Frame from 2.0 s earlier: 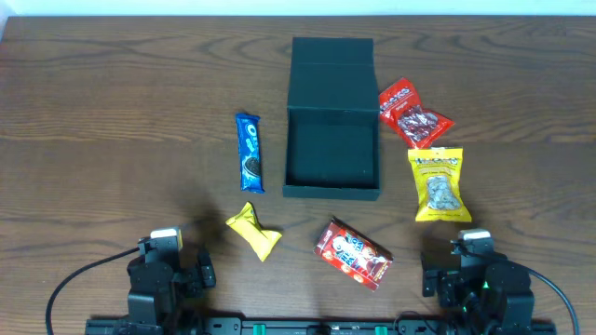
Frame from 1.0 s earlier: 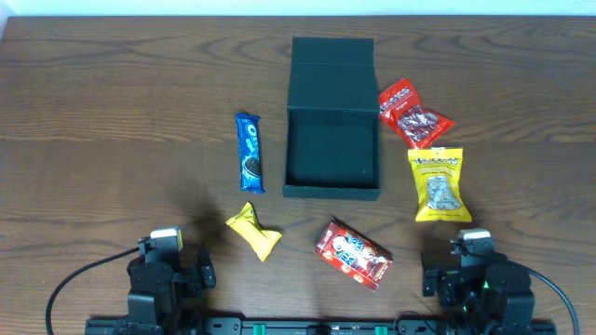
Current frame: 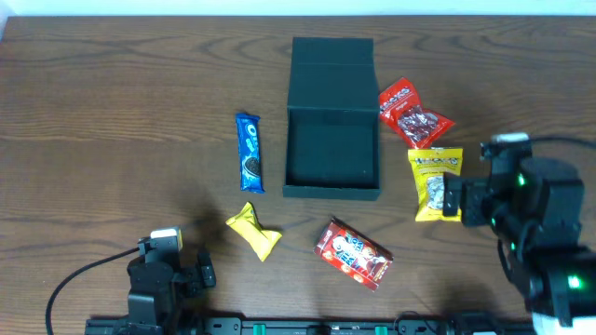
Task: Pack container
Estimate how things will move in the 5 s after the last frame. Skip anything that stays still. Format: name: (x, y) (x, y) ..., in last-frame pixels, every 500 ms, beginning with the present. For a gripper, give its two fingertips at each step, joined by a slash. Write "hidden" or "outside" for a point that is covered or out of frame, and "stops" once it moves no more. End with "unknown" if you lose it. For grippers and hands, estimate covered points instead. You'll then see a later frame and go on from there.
red candy bag: (414, 114) (414, 114) (414, 114) (414, 114) (414, 115) (414, 116) (414, 116) (412, 115) (411, 114) (406, 112) (389, 112)
robot's right gripper: (445, 173)/(503, 170) (426, 170)/(478, 170) (414, 154)/(459, 141) (413, 123)/(451, 102) (406, 131)/(439, 109) (402, 129)/(434, 108) (408, 127)/(425, 114) (411, 122)/(422, 115) (412, 120)/(419, 115) (412, 117)/(416, 115) (415, 116)/(418, 114)

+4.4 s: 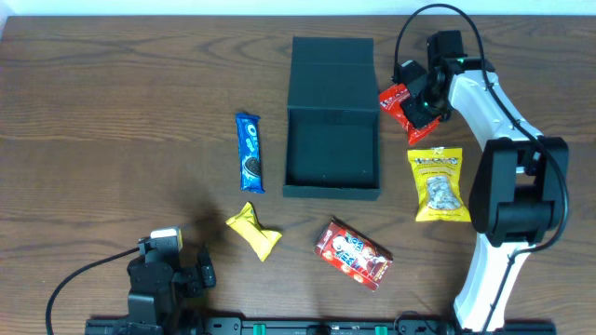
red candy bag: (410, 112) (393, 112) (376, 112) (359, 113) (355, 138) (350, 140) (347, 151) stops
robot's right gripper: (412, 117)/(416, 114) (413, 118)/(416, 116) (427, 96)/(431, 95) (362, 119)/(364, 119) (357, 144)/(359, 144) (349, 144)/(358, 145) (332, 143)/(374, 146) (377, 180)/(430, 173) (436, 194)/(492, 205) (427, 180)/(474, 190) (417, 178)/(462, 180)

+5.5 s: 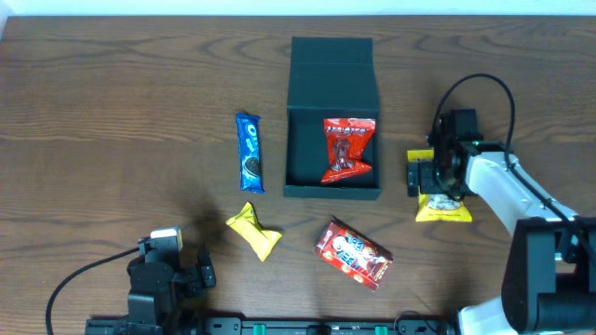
yellow candy bag with clear window: (439, 184) (438, 184) (438, 184) (439, 182) (440, 179) (439, 174) (423, 156) (359, 141) (329, 144) (321, 142) (317, 149)
robot's right gripper: (414, 186)/(457, 186) (422, 191)/(448, 191) (423, 191)/(447, 191) (427, 190)/(443, 190) (431, 187)/(440, 187) (431, 184)/(439, 185) (424, 162)/(429, 162) (359, 147)/(362, 147) (320, 151)/(321, 151) (320, 149)/(321, 149) (313, 146)/(327, 146)

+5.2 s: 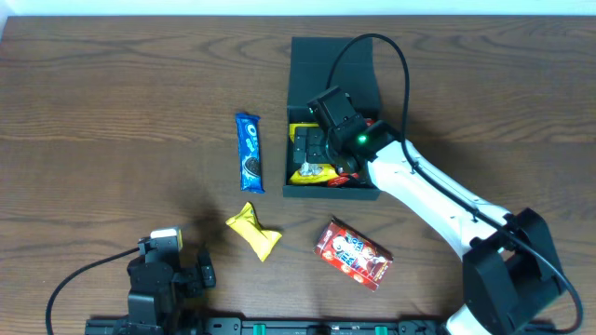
robot's right gripper: (299, 144)/(341, 146) (301, 132)/(348, 128) (336, 150)/(390, 128) (376, 210)/(426, 188) (382, 225)/(431, 203) (416, 224)/(470, 215) (439, 231)/(490, 236) (429, 246)/(478, 245) (425, 250)/(473, 248) stops

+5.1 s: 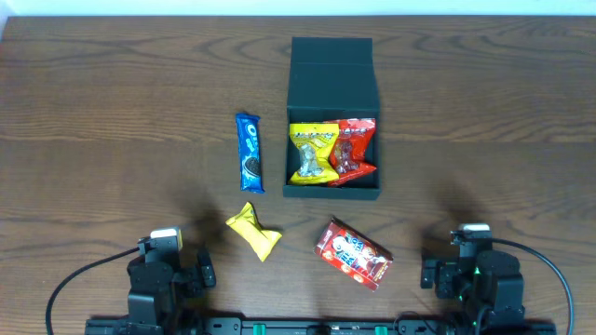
robot's left gripper: (157, 251)/(204, 245) (162, 241)/(209, 237) (191, 200)/(237, 198) (213, 187)/(258, 185) (223, 157)/(265, 153) (225, 160)/(265, 157) (227, 158)/(266, 156) (230, 164)/(267, 161) (233, 162)/(264, 160) (237, 161)/(261, 159) (238, 161)/(259, 159)

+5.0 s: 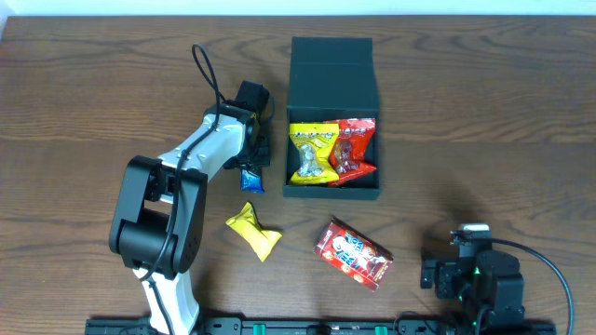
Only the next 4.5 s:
blue Oreo pack: (250, 153) (249, 153) (249, 153) (249, 153) (248, 149) (255, 149) (281, 147) (315, 140) (306, 139) (301, 146)
robot's left gripper: (238, 161)/(259, 159) (240, 160)/(257, 159) (241, 160)/(257, 159) (242, 160)/(255, 159) (242, 154)/(253, 153) (245, 149)/(256, 148) (291, 144)/(303, 146) (312, 141)/(322, 143) (301, 138)/(311, 139) (295, 147)/(305, 148)

